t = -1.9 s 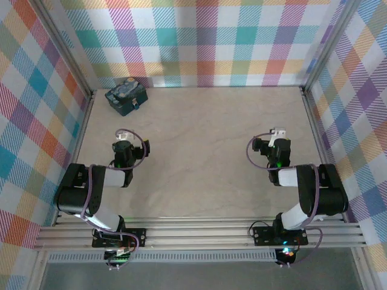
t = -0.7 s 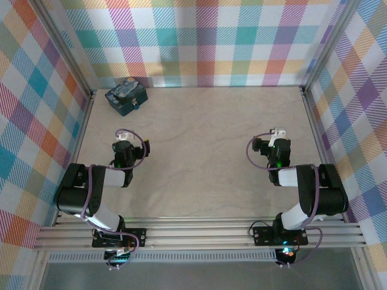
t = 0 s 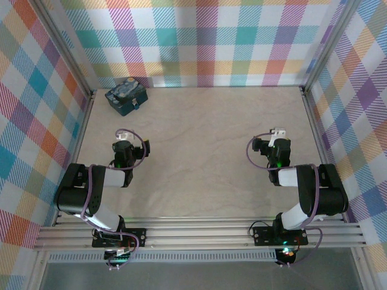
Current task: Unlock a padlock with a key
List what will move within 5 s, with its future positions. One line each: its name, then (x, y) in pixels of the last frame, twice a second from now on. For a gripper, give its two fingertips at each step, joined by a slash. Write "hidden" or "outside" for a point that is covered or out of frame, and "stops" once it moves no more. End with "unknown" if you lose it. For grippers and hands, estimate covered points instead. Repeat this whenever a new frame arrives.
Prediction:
blue painted tin box: (126, 97) (126, 97) (126, 97) (126, 97) (129, 98) (152, 115) (175, 132) (189, 142) (187, 142) (189, 139) (196, 133)
robot's left gripper: (123, 140)/(143, 140) (122, 137)/(143, 136) (115, 102)/(137, 98) (120, 98)/(136, 92) (125, 99)/(139, 95) (140, 108)/(153, 105) (183, 117)/(196, 118) (195, 138)/(208, 142) (171, 161)/(185, 160) (178, 146)/(191, 143) (181, 135)/(194, 132)
robot's right gripper: (262, 135)/(283, 137) (260, 135)/(281, 137) (260, 119)/(280, 126) (248, 129)/(266, 136) (241, 129)/(258, 135) (244, 127)/(261, 133) (246, 135)/(263, 142) (242, 136)/(258, 143) (206, 132)/(220, 135) (201, 146)/(206, 147) (194, 148)/(202, 147)

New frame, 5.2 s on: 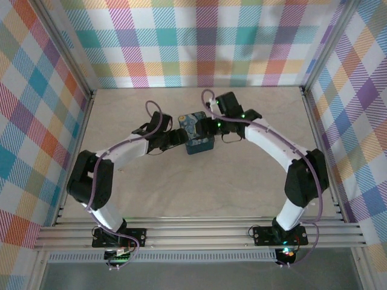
blue painted tin box: (196, 133) (196, 133) (197, 140) (197, 140) (199, 139) (208, 130) (213, 118) stops
small blue padlock: hidden hidden hidden (206, 152) (207, 151) (210, 144) (212, 132) hidden hidden (214, 130) (214, 130)
robot's left gripper: (174, 141)/(186, 137) (176, 135)/(187, 130) (192, 121)/(201, 116) (161, 131)/(172, 125) (175, 153)/(183, 147) (192, 128)/(196, 125) (197, 113)/(201, 111) (195, 117)/(205, 112) (146, 120)/(159, 114) (114, 168)/(121, 163) (119, 172)/(121, 170)
robot's right gripper: (199, 127)/(210, 125) (201, 128)/(211, 128) (197, 145)/(206, 147) (211, 117)/(225, 120) (207, 125)/(220, 127) (219, 126)/(229, 130) (223, 117)/(232, 121) (222, 109)/(234, 114) (227, 112)/(241, 117) (201, 146)/(216, 148) (203, 146)/(218, 148)

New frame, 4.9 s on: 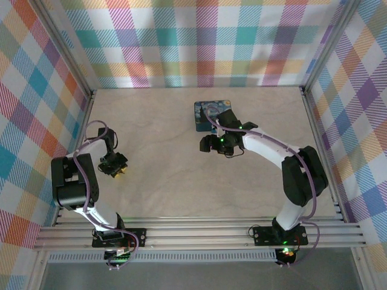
small silver keys on a ring: (121, 171) hidden hidden hidden (190, 139) hidden (189, 142) (192, 149) (192, 152) (194, 149) (190, 138)
robot's left gripper: (118, 172)/(122, 169) (137, 161)/(137, 161) (168, 137)/(168, 137) (183, 136)/(183, 136) (188, 137)/(188, 137) (187, 138)/(187, 138) (182, 134)/(187, 136) (185, 138)/(189, 145) (193, 145)/(195, 148) (194, 145)/(194, 145) (189, 132)/(189, 132)
robot's right gripper: (203, 147)/(218, 149) (200, 149)/(212, 151) (196, 134)/(204, 138) (201, 141)/(210, 138) (187, 140)/(193, 133) (187, 138)/(187, 138) (190, 143)/(190, 143) (194, 149)/(194, 149) (194, 154)/(194, 153) (197, 151)/(199, 148) (203, 131)/(208, 131)

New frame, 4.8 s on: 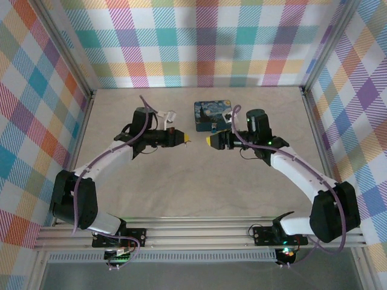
small silver keys on a ring: (188, 142) (193, 132) (195, 129) (195, 129) (196, 130) (195, 131) (195, 136) (201, 137) (202, 140) stops
robot's left gripper: (189, 137)/(189, 137) (192, 124)/(192, 124) (196, 124)/(196, 124) (196, 125)/(196, 125) (196, 126)/(196, 126) (196, 125)/(196, 125) (197, 129)/(198, 129) (192, 129)/(196, 130) (194, 129)/(197, 133) (200, 135)/(202, 139) (202, 139)/(203, 143)
robot's right gripper: (207, 137)/(214, 134) (198, 127)/(202, 130) (197, 125)/(199, 126) (197, 125)/(197, 125) (197, 125)/(199, 126) (197, 126)/(198, 126) (200, 129)/(200, 129) (205, 130)/(205, 130) (208, 135)/(208, 135) (206, 137)/(206, 137) (206, 137)/(206, 137)

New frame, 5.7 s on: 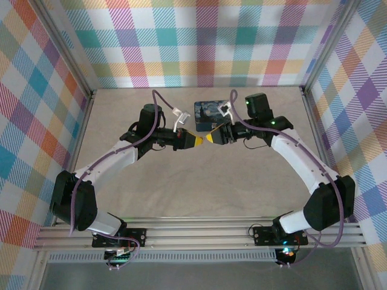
blue painted tin box: (213, 116) (213, 116) (213, 116) (213, 116) (212, 116) (209, 116) (207, 116) (206, 115) (206, 115) (206, 115) (202, 125)
small blue padlock: hidden hidden (214, 130) (214, 130) (214, 130) (212, 129) (211, 128) (210, 128) (210, 128) (210, 128) (205, 139)
small silver keys on a ring: (203, 139) (202, 139) (201, 138) (196, 143) (193, 146) (193, 150) (192, 150) (190, 148) (188, 150) (189, 152) (188, 153)
robot's left gripper: (202, 141)/(202, 141) (200, 140)/(200, 140) (200, 140)/(200, 140) (195, 144)/(195, 144) (191, 146)/(191, 146) (192, 150)/(192, 150) (193, 150)/(193, 150) (188, 148)/(188, 148) (186, 151)/(186, 151) (187, 152)/(187, 152) (186, 154)/(186, 154)
robot's right gripper: (208, 135)/(212, 131) (215, 127)/(222, 127) (213, 123)/(221, 124) (212, 110)/(222, 111) (212, 119)/(221, 118) (209, 138)/(217, 137) (210, 135)/(219, 133) (206, 120)/(216, 118) (199, 112)/(210, 111) (199, 111)/(209, 109) (194, 122)/(204, 120)

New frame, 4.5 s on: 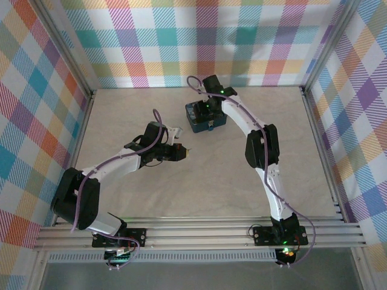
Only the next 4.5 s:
blue painted tin box: (206, 115) (202, 125) (199, 130) stops
small blue padlock: (210, 128) (205, 139) (202, 145) (202, 145) hidden hidden hidden hidden hidden hidden
small silver keys on a ring: (189, 152) (188, 153) (184, 155) (184, 159) (181, 164) stops
robot's left gripper: (187, 152)/(187, 152) (186, 154)/(186, 154) (183, 155)/(183, 155) (182, 158)/(182, 158) (179, 164)/(179, 164) (178, 165)/(178, 165) stops
robot's right gripper: (198, 111)/(209, 108) (194, 122)/(204, 120) (190, 125)/(201, 125) (204, 138)/(215, 138) (195, 149)/(207, 149) (194, 141)/(206, 141) (195, 141)/(205, 140) (196, 140)/(204, 139) (196, 142)/(203, 141) (198, 143)/(201, 143)

